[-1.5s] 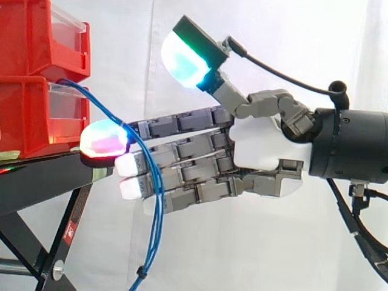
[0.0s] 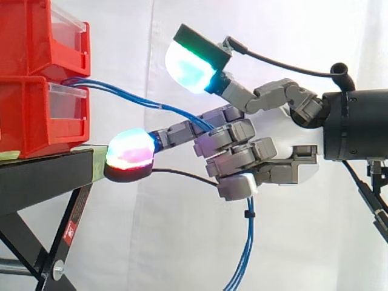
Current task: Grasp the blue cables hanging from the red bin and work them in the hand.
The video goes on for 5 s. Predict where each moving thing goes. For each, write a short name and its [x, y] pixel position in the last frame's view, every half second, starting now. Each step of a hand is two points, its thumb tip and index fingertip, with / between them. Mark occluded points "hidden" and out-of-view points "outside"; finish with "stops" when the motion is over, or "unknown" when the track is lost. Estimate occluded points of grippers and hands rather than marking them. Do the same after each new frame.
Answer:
bundle of blue cables: [217, 145] [216, 140] [215, 135] [213, 128] [203, 113] [196, 102] [195, 99] [200, 100] [205, 99] [214, 100] [215, 95]
five-fingered robot hand: [173, 70]/[113, 145] [165, 66]/[119, 136] [158, 62]/[124, 126] [151, 56]/[129, 113] [144, 41]/[129, 88] [138, 30]/[129, 69] [136, 28]/[132, 63] [141, 36]/[143, 67] [145, 42]/[152, 66] [155, 52]/[163, 73] [155, 54]/[164, 70]

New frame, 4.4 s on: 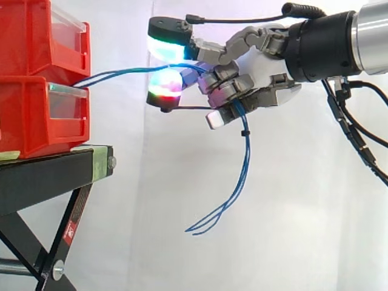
bundle of blue cables: [214, 101] [215, 95] [214, 94] [210, 93] [210, 88] [210, 81] [211, 74] [211, 66] [212, 56] [212, 47] [211, 39]
five-fingered robot hand: [155, 52]/[163, 73] [156, 53]/[164, 70] [153, 60]/[162, 70] [150, 60]/[159, 70] [148, 56]/[157, 67] [153, 51]/[158, 61] [161, 45]/[160, 54] [170, 39]/[163, 46] [176, 25]/[169, 32] [182, 7]/[171, 13] [180, 0]/[173, 5]

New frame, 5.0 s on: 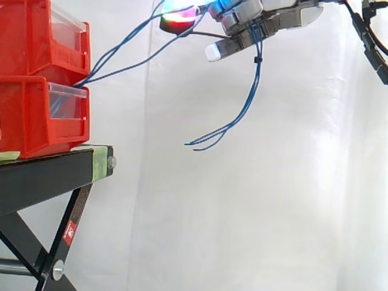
bundle of blue cables: [211, 39] [212, 39] [213, 39] [215, 39] [216, 39] [215, 42] [210, 33] [207, 31] [204, 28] [205, 28] [215, 34]
five-fingered robot hand: [180, 0]/[173, 5] [187, 4]/[173, 5] [185, 2]/[177, 3] [184, 0]/[181, 2] [189, 0]/[187, 0] [195, 7]/[181, 10] [187, 0]/[177, 0] [179, 0]/[176, 0] [171, 0]/[174, 0] [168, 0]/[177, 0] [182, 0]/[188, 0]

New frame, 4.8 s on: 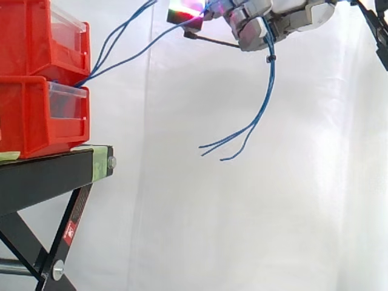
bundle of blue cables: [213, 34] [218, 35] [229, 47] [225, 41] [221, 35] [216, 29] [210, 25] [204, 20] [199, 15] [195, 10] [193, 6]
five-fingered robot hand: [178, 0]/[186, 0] [187, 0]/[192, 0] [203, 5]/[207, 25] [199, 3]/[204, 17] [196, 1]/[201, 9] [190, 0]/[196, 4] [182, 0]/[188, 2] [174, 0]/[181, 1] [170, 0]/[176, 0] outside outside

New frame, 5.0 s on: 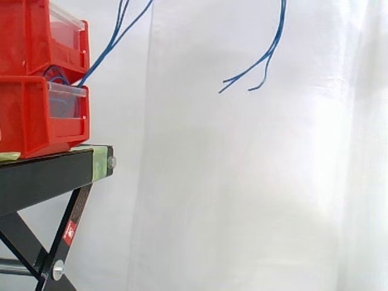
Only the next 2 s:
bundle of blue cables: [193, 6] [221, 18] [220, 25] [218, 32] [217, 36]
five-fingered robot hand: outside [185, 0]/[198, 0] [179, 0]/[192, 0] [174, 0]/[187, 0] [170, 0]/[184, 0]

